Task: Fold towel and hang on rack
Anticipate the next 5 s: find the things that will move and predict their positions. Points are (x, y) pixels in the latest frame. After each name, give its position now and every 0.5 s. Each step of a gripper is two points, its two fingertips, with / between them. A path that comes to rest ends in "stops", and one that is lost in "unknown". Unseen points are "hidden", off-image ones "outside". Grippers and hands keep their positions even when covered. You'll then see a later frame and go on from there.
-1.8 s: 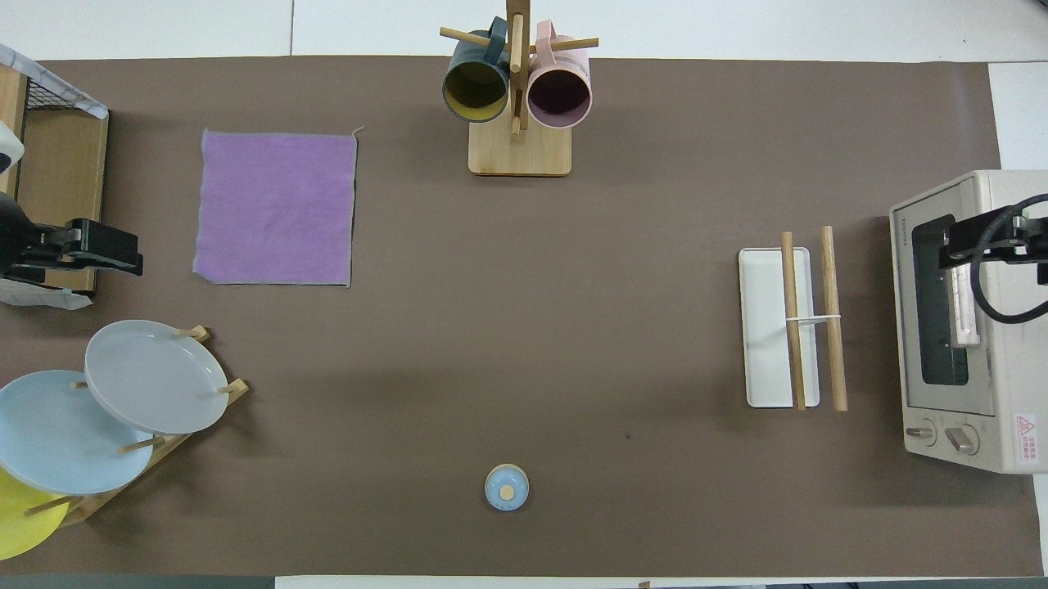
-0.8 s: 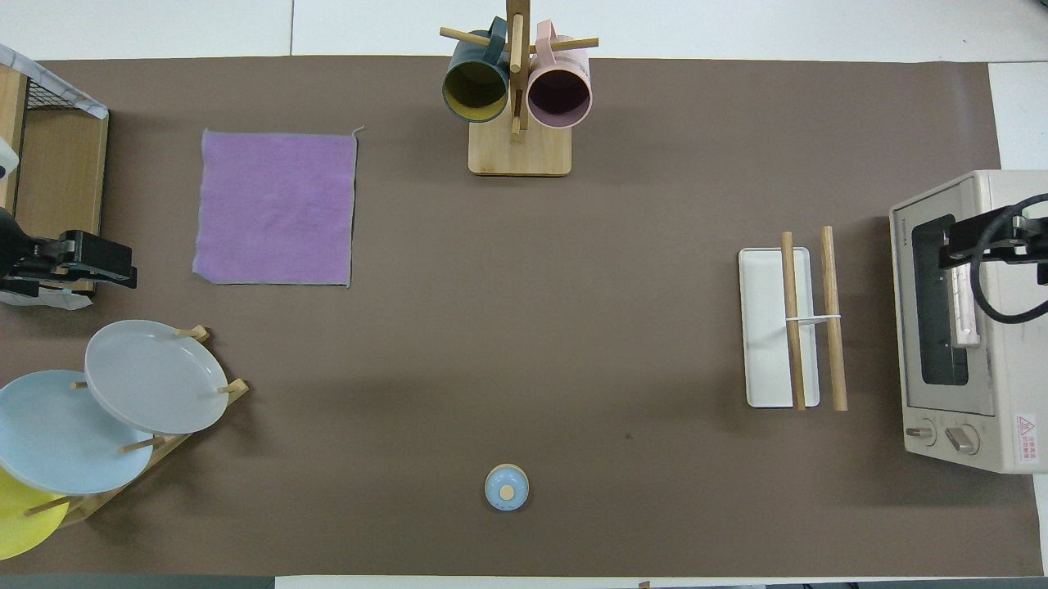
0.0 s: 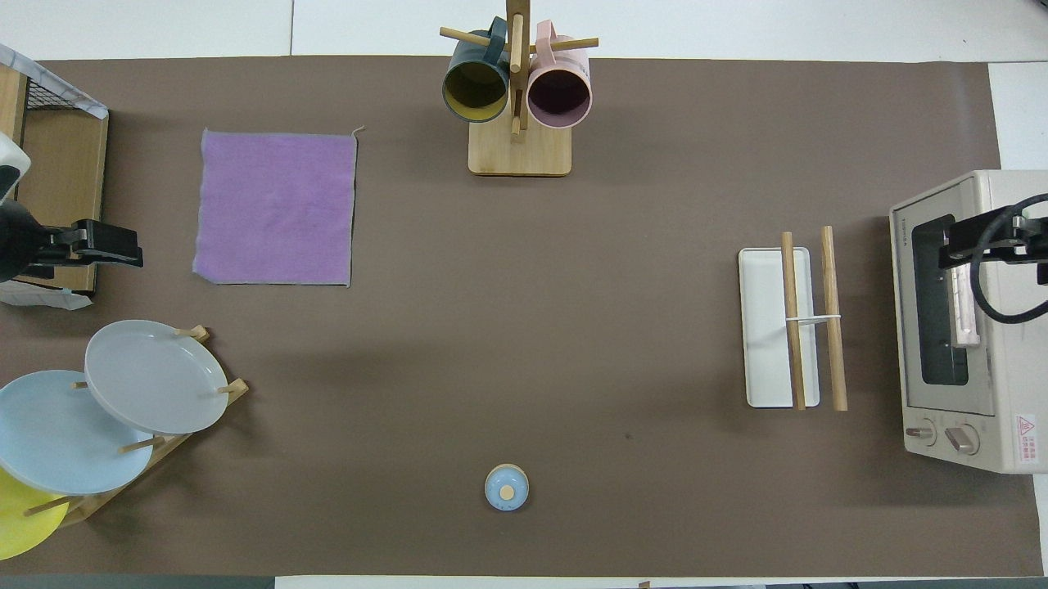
purple and grey towel: (277, 208) (277, 208) (277, 208) (277, 208) (277, 208) (277, 208) (277, 208) (277, 208) (297, 212) (318, 217) (324, 219)
robot's left gripper: (135, 254)/(53, 265) (204, 247)/(151, 264) (211, 238)/(175, 260) (212, 244)/(185, 261) (211, 248)/(192, 260) (209, 251)/(188, 264) (205, 258)/(199, 262) (201, 260)/(200, 261) (251, 245)/(250, 245) (353, 269)/(352, 269) (362, 259)/(331, 260)

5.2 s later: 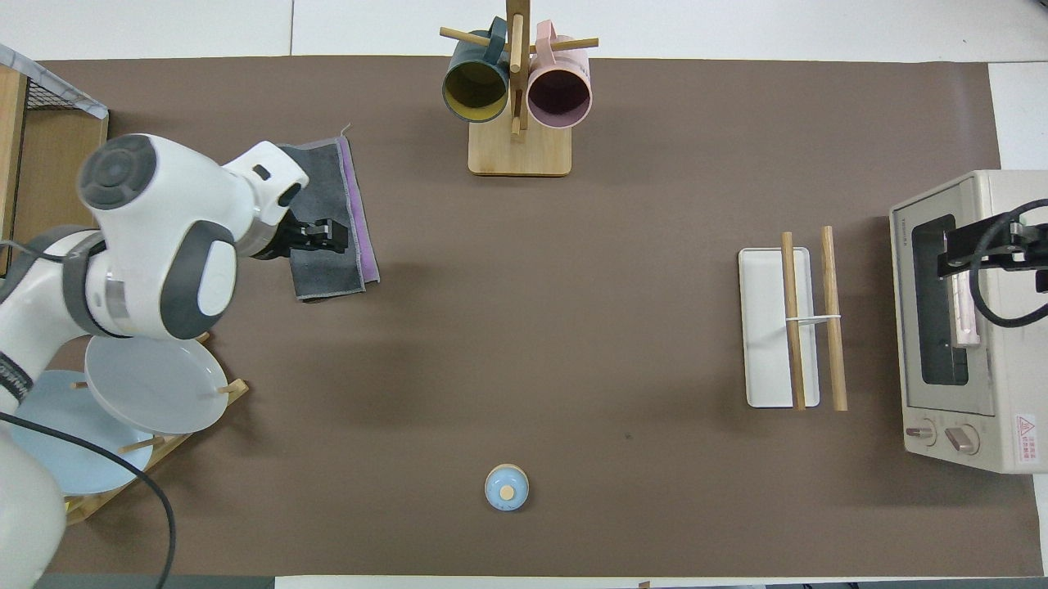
purple and grey towel: (324, 219) (324, 219) (324, 219) (324, 219) (320, 216) (311, 213) (292, 242) (342, 271) (375, 295) (411, 303) (411, 299)
robot's left gripper: (338, 242)/(290, 246) (304, 242)/(259, 251) (317, 246)/(284, 254) (309, 251)/(303, 252) (301, 244)/(300, 245) (275, 226)/(274, 227) (279, 228)/(278, 229) (326, 245)/(326, 247) (385, 266)/(386, 268) (405, 271)/(405, 272) (404, 270)/(405, 271)
robot's right gripper: (1039, 280)/(946, 266) (1039, 285)/(946, 270) (1032, 285)/(940, 270) (1031, 285)/(940, 270) (1017, 285)/(929, 269) (936, 287)/(864, 245) (766, 274)/(743, 189) (580, 288)/(584, 194) (463, 314)/(471, 229) (450, 304)/(457, 222) (444, 283)/(445, 233)

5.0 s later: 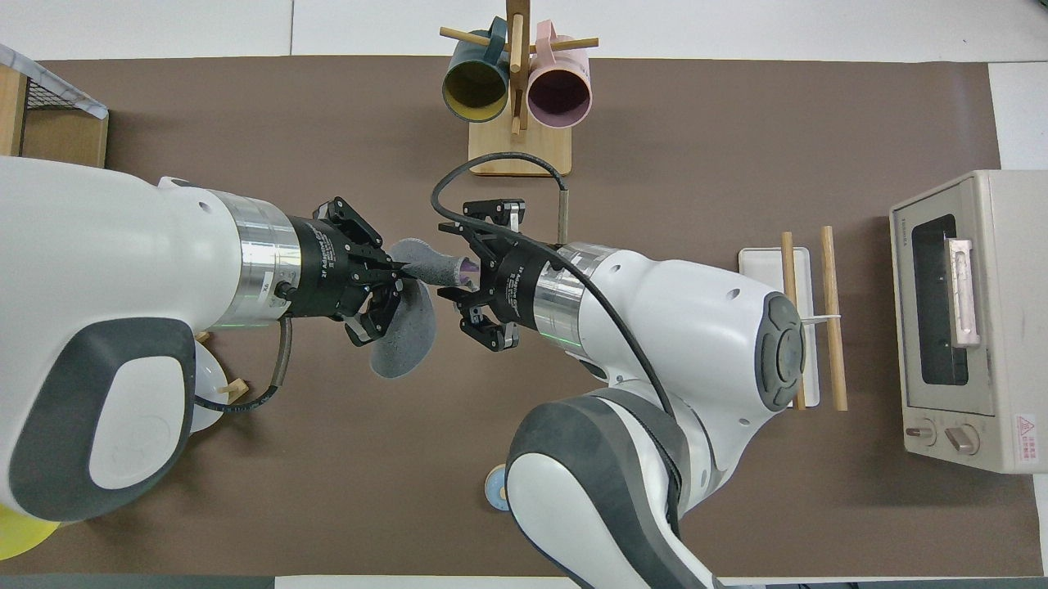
purple and grey towel: (411, 299) (415, 300) (469, 304) (642, 313) (773, 301) (812, 319) (824, 321) (811, 321) (801, 321) stops
robot's left gripper: (404, 270)/(405, 271) (404, 270)/(405, 271) (385, 237)/(399, 285) (301, 185)/(301, 272) (218, 201)/(175, 266) (174, 228)/(92, 255) (152, 266)/(55, 272) (169, 260)/(82, 271) (167, 258)/(79, 268) (159, 258)/(70, 268) (157, 258)/(68, 268)
robot's right gripper: (445, 283)/(445, 232) (442, 260)/(442, 258) (477, 281)/(476, 279) (638, 275)/(637, 274) (812, 288)/(811, 287) (874, 307)/(873, 307) (908, 319)/(906, 319) (930, 319)/(887, 317) (975, 298)/(898, 300) outside/(967, 293) outside/(962, 291)

